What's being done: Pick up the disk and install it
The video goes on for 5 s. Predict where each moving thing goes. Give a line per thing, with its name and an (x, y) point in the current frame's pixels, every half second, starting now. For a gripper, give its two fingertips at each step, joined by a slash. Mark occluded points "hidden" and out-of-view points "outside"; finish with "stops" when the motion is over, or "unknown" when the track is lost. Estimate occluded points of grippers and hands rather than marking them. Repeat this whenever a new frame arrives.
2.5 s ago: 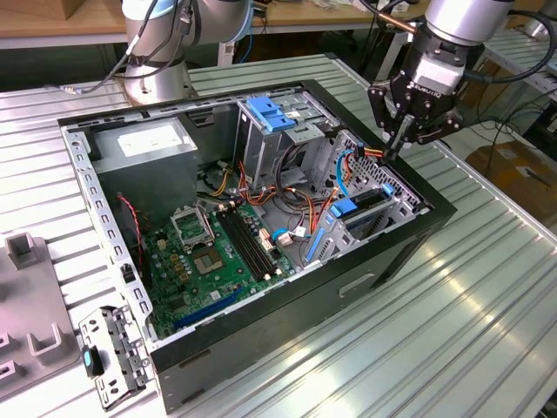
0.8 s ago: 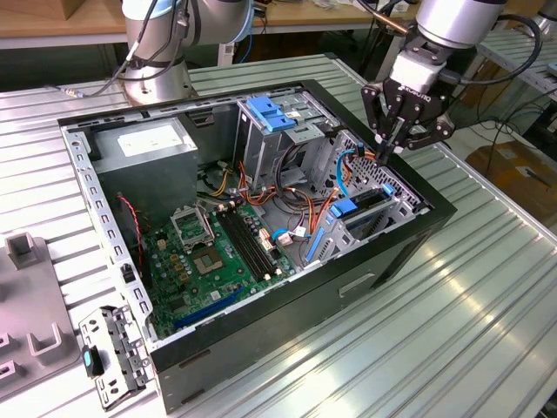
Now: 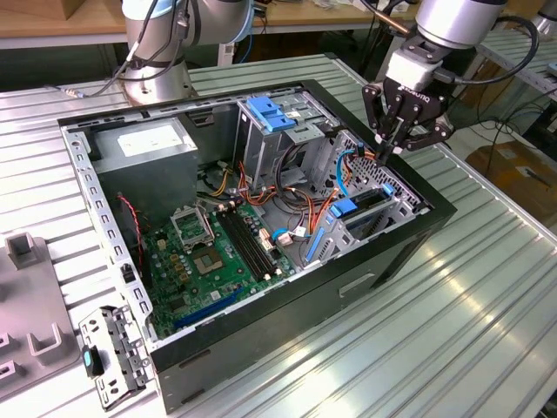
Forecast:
black SATA power connector: (379, 159) (379, 159) (379, 159) (379, 159) (378, 160) (377, 161) (375, 161) (374, 162) (373, 163) (372, 165) (371, 167)

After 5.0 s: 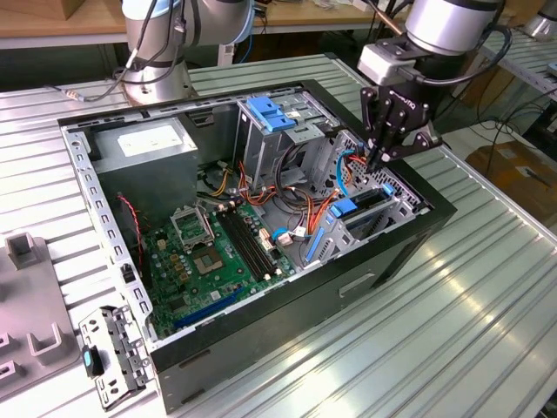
black SATA power connector: (371, 167) (371, 173) (371, 178) (371, 180) (370, 183) stops
gripper: (375, 163)/(378, 166) (379, 170)/(382, 173) (376, 174)/(379, 177) (374, 177)/(378, 180) (374, 179)/(377, 182) (375, 182)/(378, 185) stops

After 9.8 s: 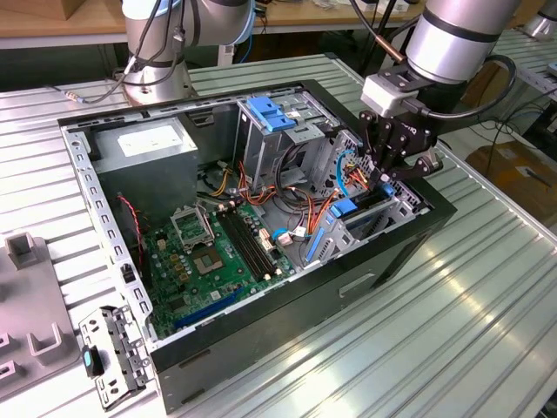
gripper: (376, 184)/(376, 184) (376, 184)/(377, 184) (374, 185)/(374, 185) (370, 186)/(370, 187) (370, 185)/(371, 186) (376, 174)/(376, 174) (379, 165)/(379, 165) (361, 143)/(361, 144) (362, 143)/(362, 143) (362, 143)/(363, 143) (358, 139)/(365, 144)

